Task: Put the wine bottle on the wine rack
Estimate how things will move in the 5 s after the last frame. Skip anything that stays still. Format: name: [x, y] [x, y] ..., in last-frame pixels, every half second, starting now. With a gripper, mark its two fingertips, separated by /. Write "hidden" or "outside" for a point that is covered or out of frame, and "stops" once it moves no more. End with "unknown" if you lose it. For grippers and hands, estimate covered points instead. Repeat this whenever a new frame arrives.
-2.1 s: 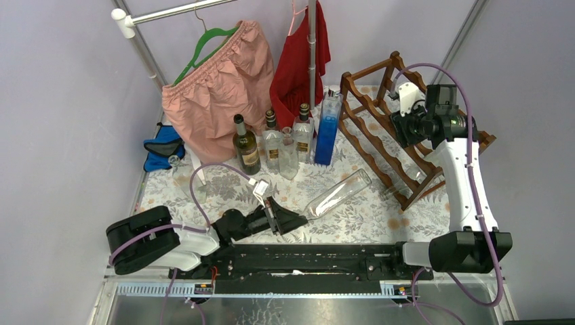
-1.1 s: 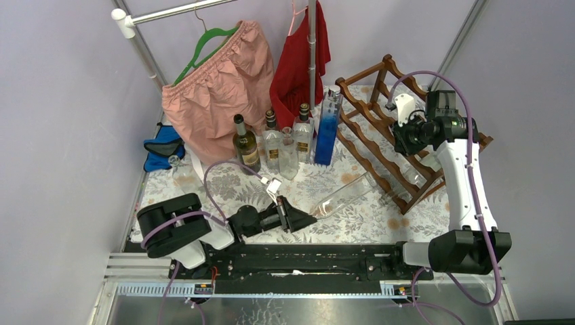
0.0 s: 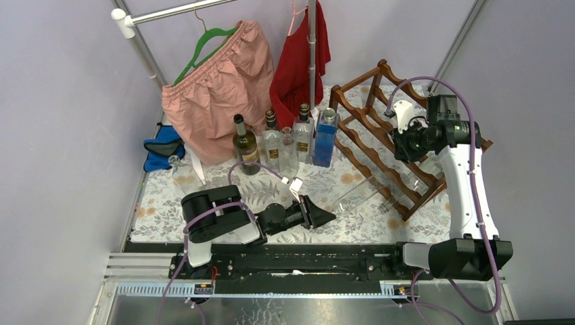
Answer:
clear glass wine bottle: [358, 194] [362, 192] [368, 189] [376, 183] [385, 177] [394, 173] [398, 172] [402, 170] [406, 169] [411, 167] [414, 167]
robot's left gripper: [333, 216]/[337, 216] [337, 215]/[341, 215] [343, 209]/[347, 209] [352, 200]/[355, 200] [362, 194]/[365, 193] [367, 189]/[370, 188] [372, 185]/[376, 183] [373, 182]/[376, 181] [376, 181]/[380, 179] [380, 179]/[383, 178] [382, 178]/[385, 176]

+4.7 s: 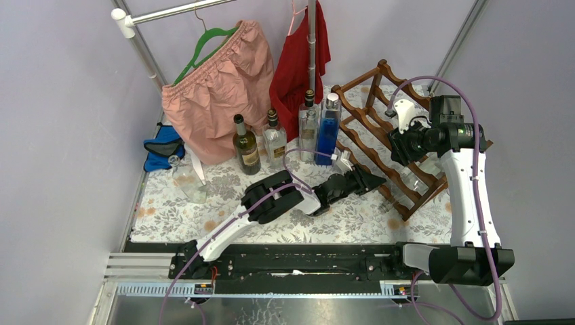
robot's left gripper: [380, 179]/[384, 177] [382, 178]/[385, 176] [381, 177]/[385, 176] [381, 177]/[386, 176] [381, 176]/[387, 176] [381, 176]/[387, 176] [378, 174]/[387, 175] [376, 173]/[387, 174] [373, 173]/[385, 173] [370, 174]/[382, 175] [364, 180]/[376, 181]

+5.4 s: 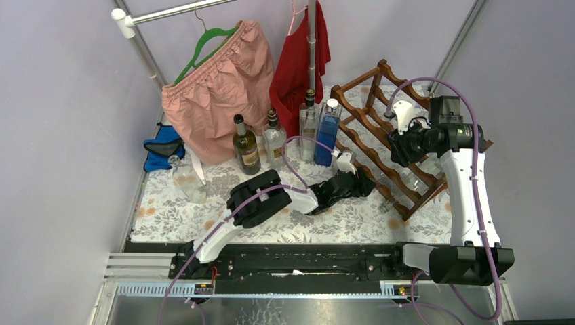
robot's left gripper: [364, 181]/[374, 182] [368, 183]/[375, 184] [372, 181]/[380, 182] [369, 181]/[384, 183] [365, 183]/[381, 185] [362, 187]/[374, 189] [366, 190]/[369, 190] [371, 186]/[375, 187] [371, 186]/[377, 187] [364, 192]/[372, 195] [357, 208]/[365, 213]
robot's right gripper: [391, 159]/[400, 151] [391, 159]/[400, 151] [391, 159]/[400, 151] [391, 159]/[400, 151] [391, 159]/[400, 151] [391, 160]/[400, 151] [391, 160]/[400, 151] [391, 160]/[401, 152] [391, 161]/[401, 152] [388, 166]/[402, 152] [387, 156]/[404, 139]

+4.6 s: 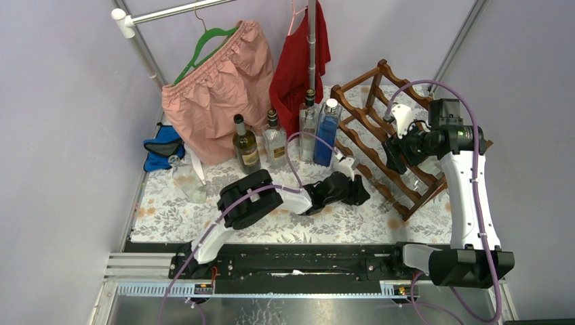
robot's left gripper: [363, 194]/[371, 196] [356, 211]/[365, 216] [350, 215]/[359, 222] [326, 210]/[340, 223] [331, 201]/[349, 217] [352, 194]/[367, 201] [360, 189]/[373, 190] [365, 185]/[377, 182] [369, 182]/[378, 179] [371, 181]/[375, 179] [369, 183]/[374, 182]
robot's right gripper: [387, 166]/[402, 152] [386, 156]/[404, 139] [378, 169]/[393, 149] [365, 195]/[374, 176] [363, 206]/[372, 188] [367, 182]/[381, 164] stops

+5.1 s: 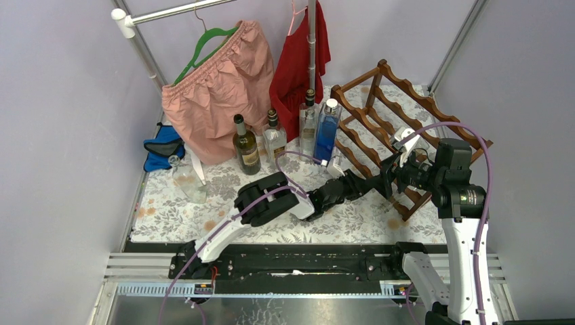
robot's left gripper: [369, 184]/[374, 182] [368, 185]/[378, 180] [366, 189]/[375, 185] [372, 189]/[376, 188] [367, 195]/[374, 193] [353, 231]/[361, 237] [333, 183]/[352, 203] [324, 97]/[353, 108] [322, 97]/[346, 106] [324, 100]/[342, 107] [326, 102]/[343, 108]
robot's right gripper: [366, 180]/[380, 163] [366, 181]/[380, 164] [366, 183]/[380, 166] [367, 185]/[380, 167] [367, 187]/[381, 169] [367, 189]/[379, 170] [367, 182]/[379, 163] [361, 198]/[369, 181] [359, 204]/[366, 186] stops

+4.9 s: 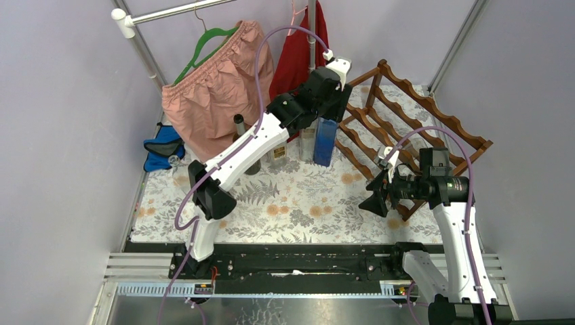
blue square bottle: [327, 133] [327, 133] [325, 154] [326, 178] [328, 196] [330, 197] [330, 204] [329, 206] [328, 210] stops
robot's left gripper: [326, 101]/[343, 108] [331, 104]/[339, 108] [321, 142]/[326, 150] [301, 191]/[303, 200] [298, 198]/[300, 208] [294, 201]/[297, 211] [288, 197]/[295, 217] [271, 203]/[285, 212] [279, 203]/[291, 226] [295, 206]/[303, 232] [297, 208]/[305, 232]
robot's right gripper: [359, 206]/[366, 188] [359, 207]/[366, 190] [362, 204]/[370, 179] [357, 205]/[355, 175] [334, 212]/[326, 184] [325, 212]/[318, 186] [322, 215]/[316, 197] [323, 217]/[319, 199] [324, 222]/[318, 204] [323, 225]/[316, 208] [321, 226]/[315, 209]

